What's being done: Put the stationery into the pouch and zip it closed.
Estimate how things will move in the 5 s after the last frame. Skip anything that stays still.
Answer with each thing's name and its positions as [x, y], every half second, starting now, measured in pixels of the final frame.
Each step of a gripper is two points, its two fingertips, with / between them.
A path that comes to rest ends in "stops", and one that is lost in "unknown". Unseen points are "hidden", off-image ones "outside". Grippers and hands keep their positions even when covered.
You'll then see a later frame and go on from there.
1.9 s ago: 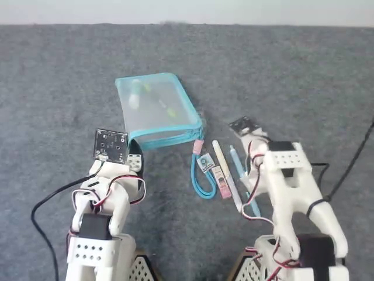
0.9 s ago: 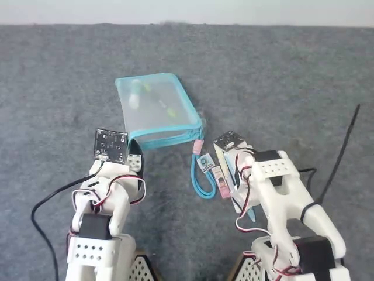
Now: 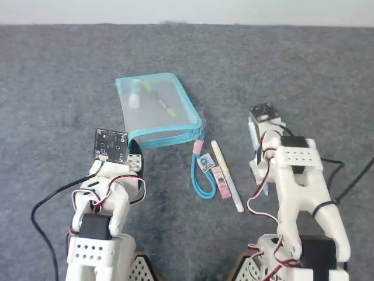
translucent pouch with blue zipper: [159, 111] [159, 111] [159, 111] [159, 111] [159, 111] [159, 111] [159, 111] [159, 111] [159, 111] [156, 111] [152, 110]
light blue pen: [259, 156] [257, 156] [256, 152] [255, 148] [233, 148] [200, 152] [192, 152] [193, 158] [179, 140] [166, 124] [165, 122]
right gripper: [258, 164]/[264, 162] [254, 162]/[260, 160] [254, 159]/[261, 157] [255, 156]/[261, 153] [238, 162]/[244, 159] [205, 163]/[210, 159] [196, 160]/[201, 156] [198, 167]/[203, 162] [184, 147]/[189, 143] [167, 127]/[174, 121] [174, 121]/[184, 114]

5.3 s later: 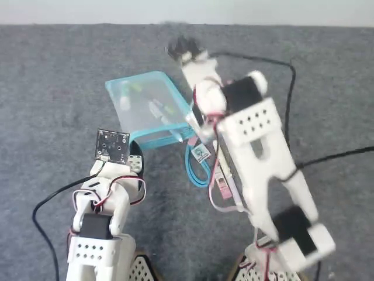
cream and lavender pen: [227, 176] hidden hidden [229, 176] [241, 171] [248, 146] [203, 158] [218, 153] [217, 165] [215, 162] [212, 159]
right gripper: [192, 122]/[202, 116] [211, 181]/[221, 174] [225, 184]/[235, 178] [226, 182]/[233, 178] [241, 176]/[247, 172] [252, 161]/[259, 157] [210, 169]/[215, 165] [225, 165]/[230, 160] [223, 175]/[228, 170] [223, 173]/[229, 168] [221, 171]/[226, 166]

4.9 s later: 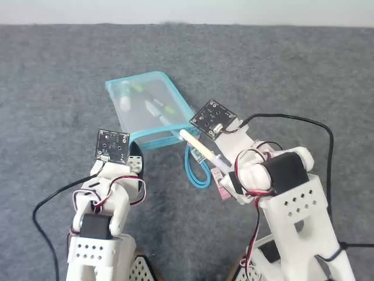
translucent pouch with blue zipper: [153, 110] [153, 110] [153, 110] [147, 110] [150, 112] [145, 111] stops
light blue pen: [164, 120] [164, 120] [162, 117] [152, 110] [149, 107] [145, 105] stops
cream and lavender pen: [214, 158] [196, 162] [174, 131] [147, 117] [145, 114] [140, 110] stops
left gripper: [130, 142]/[134, 141] [130, 142]/[134, 141] [130, 142]/[134, 141] [130, 142]/[133, 141] [120, 131]/[124, 130] [109, 136]/[113, 134] stops
right gripper: [224, 171]/[229, 166] [202, 172]/[207, 166] [175, 136]/[180, 131] [159, 120]/[168, 113] [193, 133]/[203, 126] [201, 171]/[211, 163] [203, 190]/[212, 182] [205, 193]/[214, 184] [203, 190]/[213, 182] [215, 185]/[226, 179] [218, 184]/[229, 179]

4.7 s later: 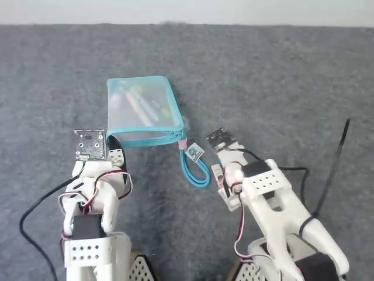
translucent pouch with blue zipper: [144, 111] [144, 111] [144, 111] [144, 111] [144, 111] [146, 111] [148, 111] [145, 110] [141, 109] [137, 109] [133, 111]
cream and lavender pen: [138, 109] [138, 109] [138, 109] [138, 109] [139, 109] [141, 109] [143, 108] [138, 106] [132, 104] [128, 102] [129, 102]
pink rectangular eraser: [221, 180] hidden hidden hidden [237, 153] [201, 156] [165, 149] hidden hidden [135, 111] [131, 114]
left gripper: [107, 136]/[110, 135] [107, 136]/[110, 135] [107, 136]/[110, 135] [107, 136]/[110, 135] [108, 137]/[111, 136] [113, 139]/[117, 137] [116, 139]/[120, 138] [124, 141]/[128, 140] [128, 141]/[131, 141] [126, 140]/[129, 140] [114, 138]/[118, 137]
right gripper: [219, 185]/[230, 179] [218, 184]/[228, 179] [217, 183]/[226, 178] [216, 182]/[225, 177] [227, 169]/[236, 164] [200, 165]/[208, 158] [162, 153]/[170, 146] [150, 133]/[158, 126] [143, 119]/[152, 111] [158, 124]/[169, 116] [186, 146]/[196, 139]

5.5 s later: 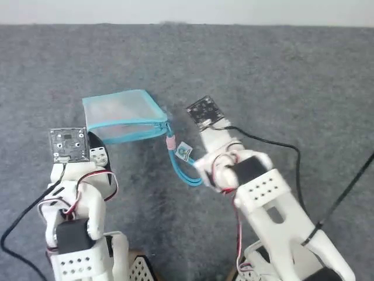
translucent pouch with blue zipper: [124, 117] [124, 117] [124, 117] [124, 117] [152, 121] [180, 125] [178, 127] [157, 121] [151, 118] stops
light blue pen: hidden hidden hidden hidden hidden [196, 124] [189, 123] [167, 114] [158, 111] stops
cream and lavender pen: hidden hidden hidden hidden hidden [188, 119] [182, 117] [158, 110] [149, 109] stops
pink rectangular eraser: [120, 122] [120, 122] [120, 122] [120, 122] [149, 125] [178, 128] [176, 125] [156, 119] [148, 114] stops
left gripper: [86, 133]/[89, 131] [86, 133]/[90, 131] [86, 133]/[90, 131] [87, 133]/[90, 131] [111, 137]/[114, 136] [135, 141]/[138, 141] [131, 139]/[134, 139] [111, 134]/[114, 134] [106, 131]/[110, 130] stops
right gripper: [196, 167]/[205, 160] [191, 155]/[199, 149] [187, 142]/[193, 138] [183, 130]/[187, 126] [177, 154]/[181, 150] [171, 177]/[175, 173] [175, 187]/[180, 181] [188, 190]/[206, 158] [180, 155]/[205, 122] [179, 143]/[207, 112] [176, 139]/[198, 113]

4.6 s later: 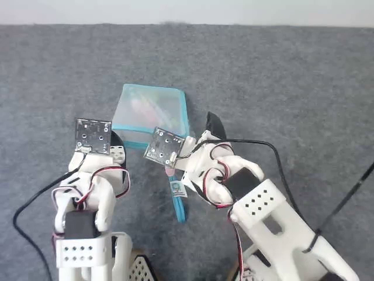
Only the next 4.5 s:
translucent pouch with blue zipper: [151, 118] [151, 118] [151, 118] [149, 118] [150, 115] [152, 113] [142, 117] [144, 121] stops
pink rectangular eraser: [147, 114] [147, 114] [147, 114] [146, 114] [150, 113] [153, 113] [147, 123] hidden hidden hidden
left gripper: [108, 131]/[112, 130] [108, 131]/[112, 130] [108, 131]/[112, 130] [106, 132]/[110, 131] [121, 135]/[131, 137] [135, 138]/[151, 143] [147, 143]/[177, 159] [157, 148]/[176, 159] [158, 149]/[162, 151] [158, 149]/[162, 151]
right gripper: [180, 142]/[209, 111] [175, 138]/[195, 114] [174, 134]/[185, 122] [175, 133]/[179, 128] [180, 124]/[184, 120] [184, 116]/[188, 112] [175, 125]/[179, 122] [176, 135]/[180, 131] [178, 135]/[182, 131] [173, 132]/[188, 114]

